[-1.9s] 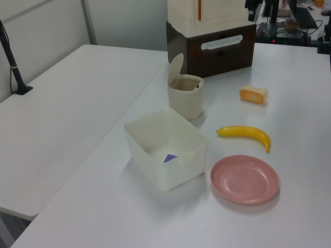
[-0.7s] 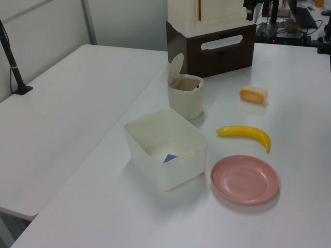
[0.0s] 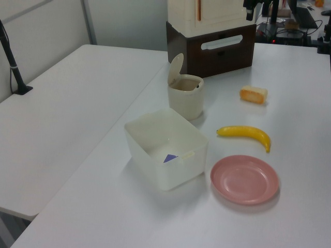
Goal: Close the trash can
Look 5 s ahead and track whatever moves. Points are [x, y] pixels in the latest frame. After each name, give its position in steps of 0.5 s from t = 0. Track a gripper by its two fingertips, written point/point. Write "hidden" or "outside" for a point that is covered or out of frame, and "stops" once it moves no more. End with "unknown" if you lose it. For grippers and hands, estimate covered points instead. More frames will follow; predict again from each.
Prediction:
gripper: [264, 16]/[250, 21] [264, 16]/[250, 21] [264, 16]/[250, 21] [264, 16]/[250, 21] [264, 16]/[250, 21] [264, 15]/[250, 21] [264, 15]/[250, 20] [264, 15]/[249, 20] [260, 18]/[246, 24] [248, 18]/[237, 25] [226, 15]/[214, 23]

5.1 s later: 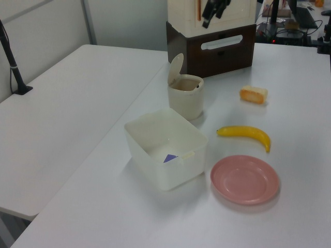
cream trash can lid: [176, 69] [176, 69] [176, 69] [176, 69] [177, 70] [178, 71] [181, 74] [184, 78] [186, 82] stops
gripper: [218, 19]/[206, 27] [195, 25]/[186, 31] [185, 39]/[185, 40] [181, 45]/[180, 46] [179, 55]/[178, 55] [178, 60]/[178, 60] [181, 69]/[181, 69] [186, 73]/[185, 73] [186, 80]/[186, 80] [189, 83]/[189, 83] [191, 79]/[191, 80]

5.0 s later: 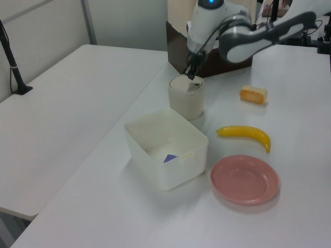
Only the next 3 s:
gripper: [191, 78]/[191, 78] [225, 41]/[224, 41] [256, 18]/[256, 19] [260, 15]/[254, 21] stops

